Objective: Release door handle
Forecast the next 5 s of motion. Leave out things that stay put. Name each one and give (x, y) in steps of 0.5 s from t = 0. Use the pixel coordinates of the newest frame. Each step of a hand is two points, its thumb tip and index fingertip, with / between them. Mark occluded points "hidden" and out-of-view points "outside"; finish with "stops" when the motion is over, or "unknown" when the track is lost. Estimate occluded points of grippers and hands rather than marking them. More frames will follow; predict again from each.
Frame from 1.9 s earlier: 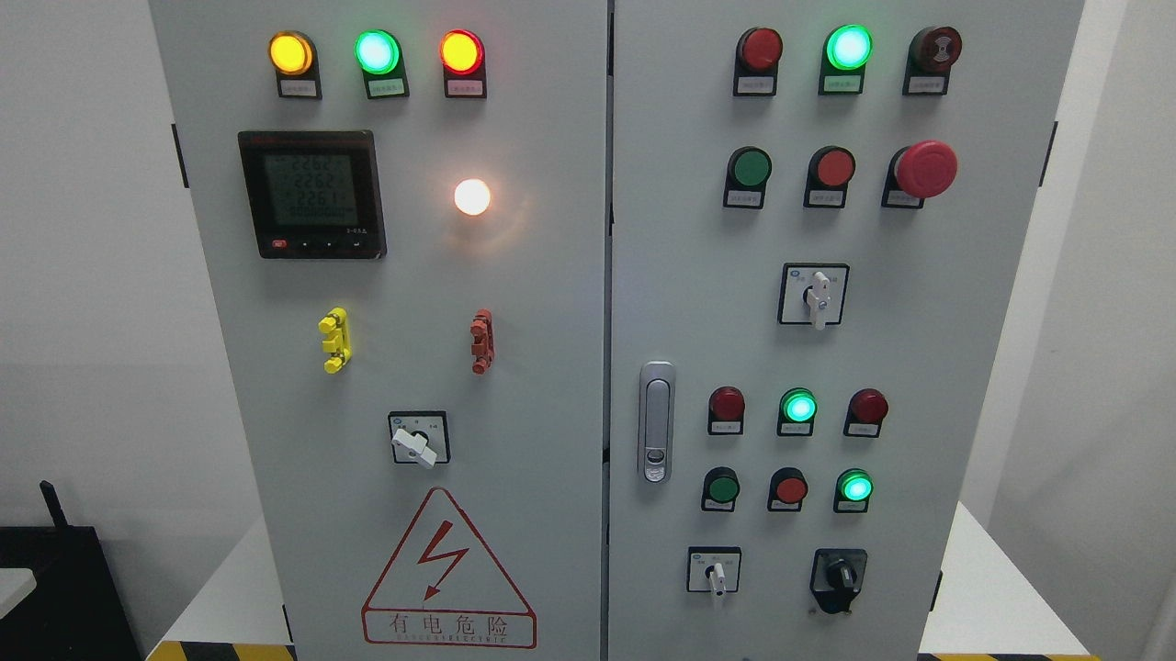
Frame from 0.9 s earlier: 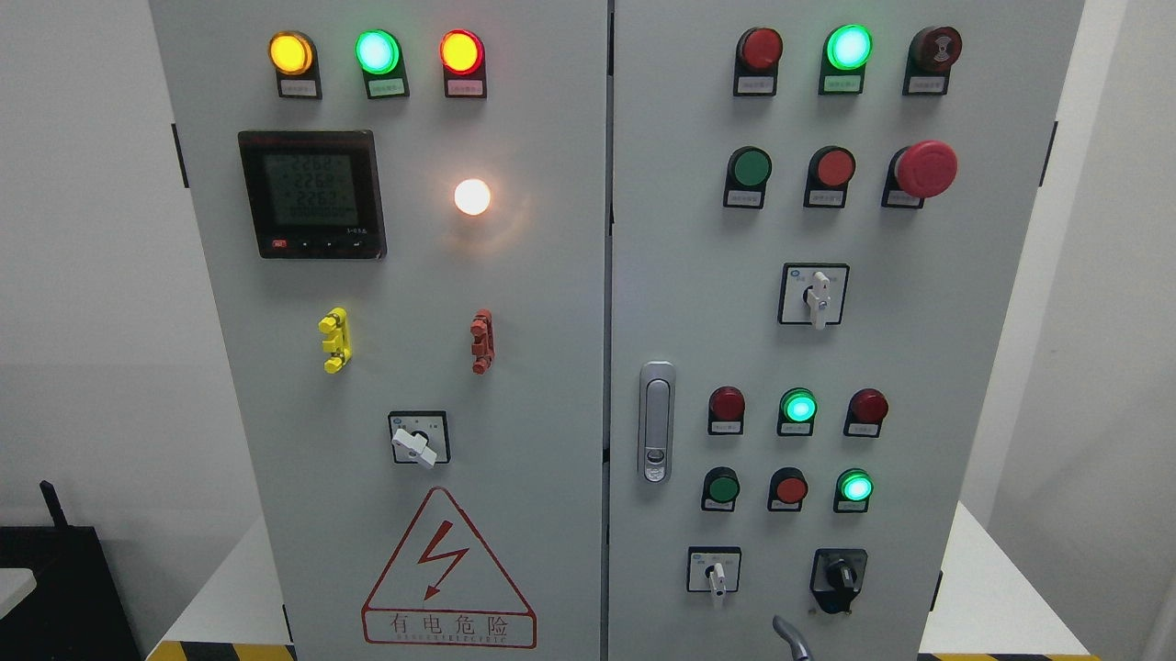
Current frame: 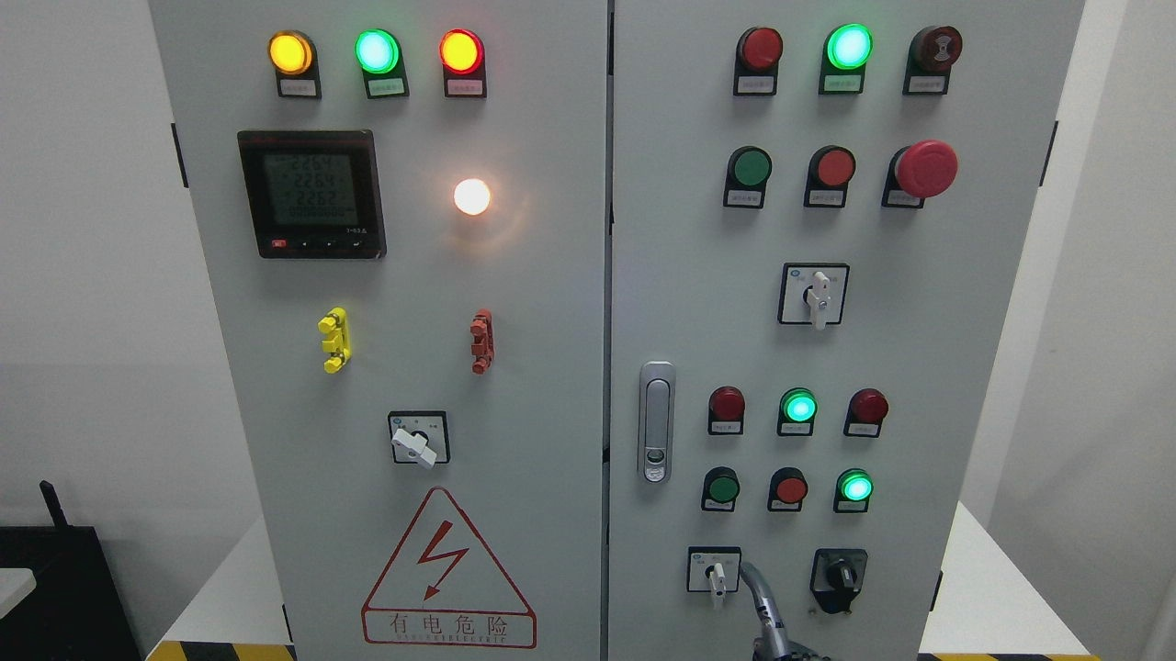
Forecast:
grey robot hand: (700, 659)/(744, 566) (667, 650)/(707, 549) (647, 621)/(684, 516) (636, 595)/(671, 494) (626, 582)/(660, 482) (622, 577)/(654, 475) stops

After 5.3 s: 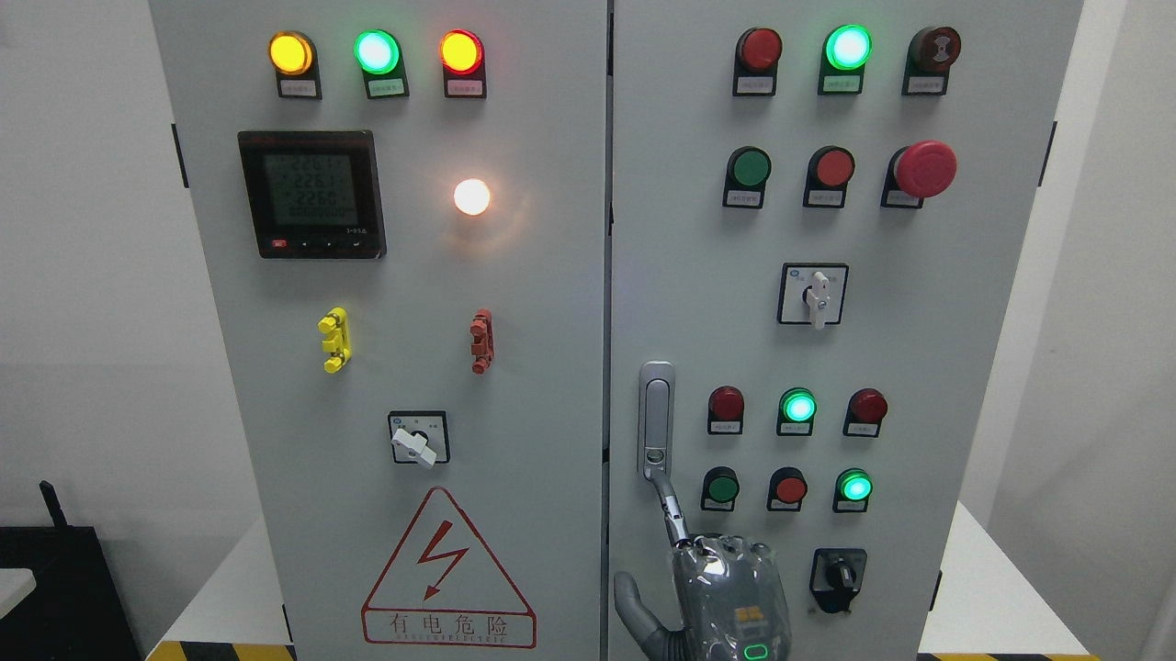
grey robot hand: (623, 573)/(656, 470) (623, 573)/(656, 470) (622, 574)/(656, 470) (621, 575)/(656, 470) (621, 576)/(654, 472) (621, 575)/(654, 471) (623, 568)/(658, 468) (624, 563)/(655, 490) (627, 559)/(660, 527) (625, 549)/(671, 561) (629, 527)/(681, 558)

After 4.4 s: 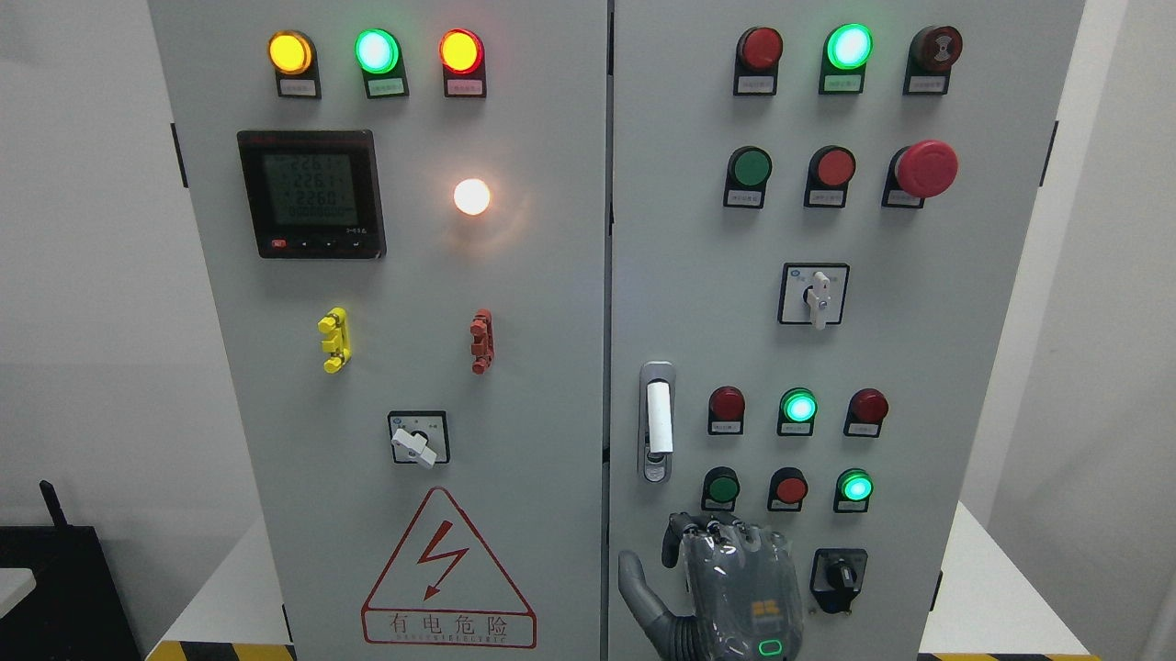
grey robot hand: (625, 553)/(669, 562) (628, 531)/(679, 558) (631, 507)/(687, 545) (634, 480)/(690, 519) (635, 460)/(691, 500) (635, 451)/(691, 490) (639, 446)/(694, 487) (643, 445)/(698, 487) (648, 445)/(702, 487) (652, 445)/(706, 489) (657, 447)/(711, 493)

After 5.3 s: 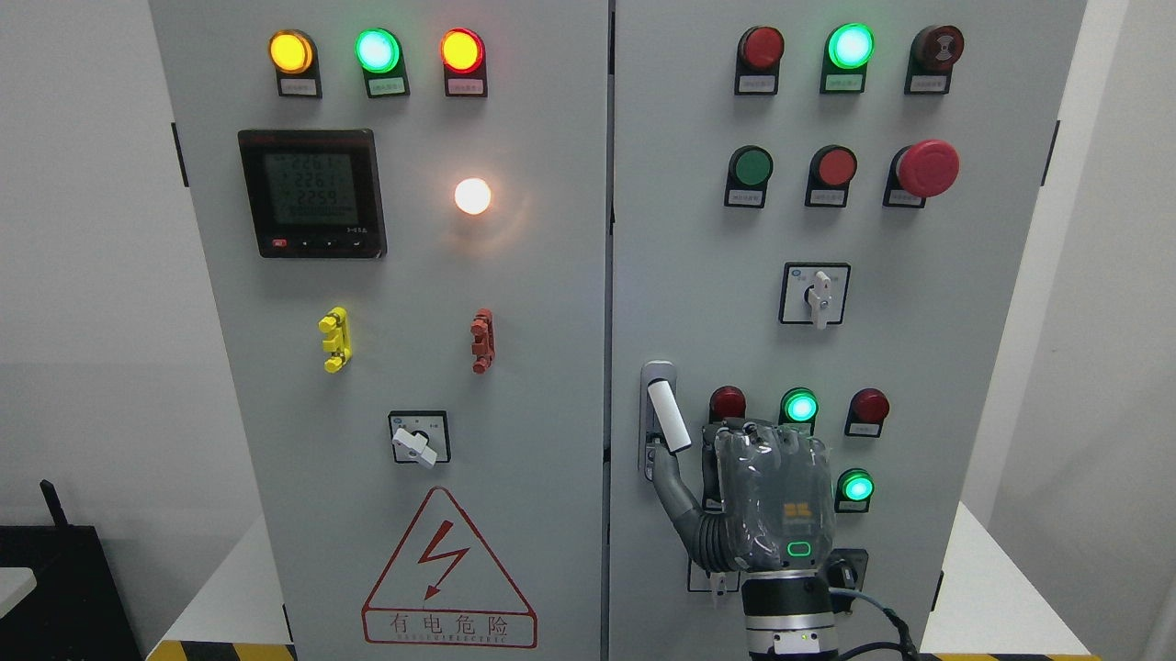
grey robot hand: (661, 448)/(713, 496) (667, 447)/(716, 496) (673, 443)/(720, 494) (678, 437)/(724, 488) (683, 434)/(729, 483) (688, 429)/(734, 476) (691, 425)/(739, 471) (692, 423)/(741, 469) (695, 421)/(744, 468) (696, 427)/(745, 476) (705, 451)/(750, 483)

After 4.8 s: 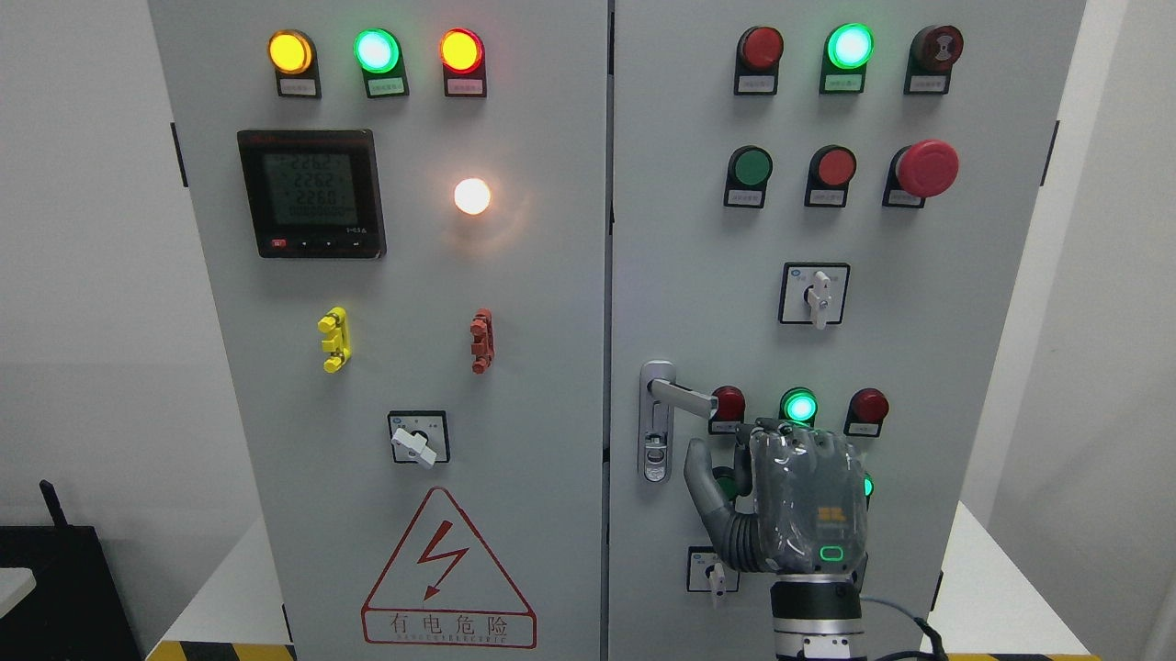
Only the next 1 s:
grey robot hand: (696, 441)/(742, 492) (720, 469)/(764, 467) (743, 497)/(786, 442)

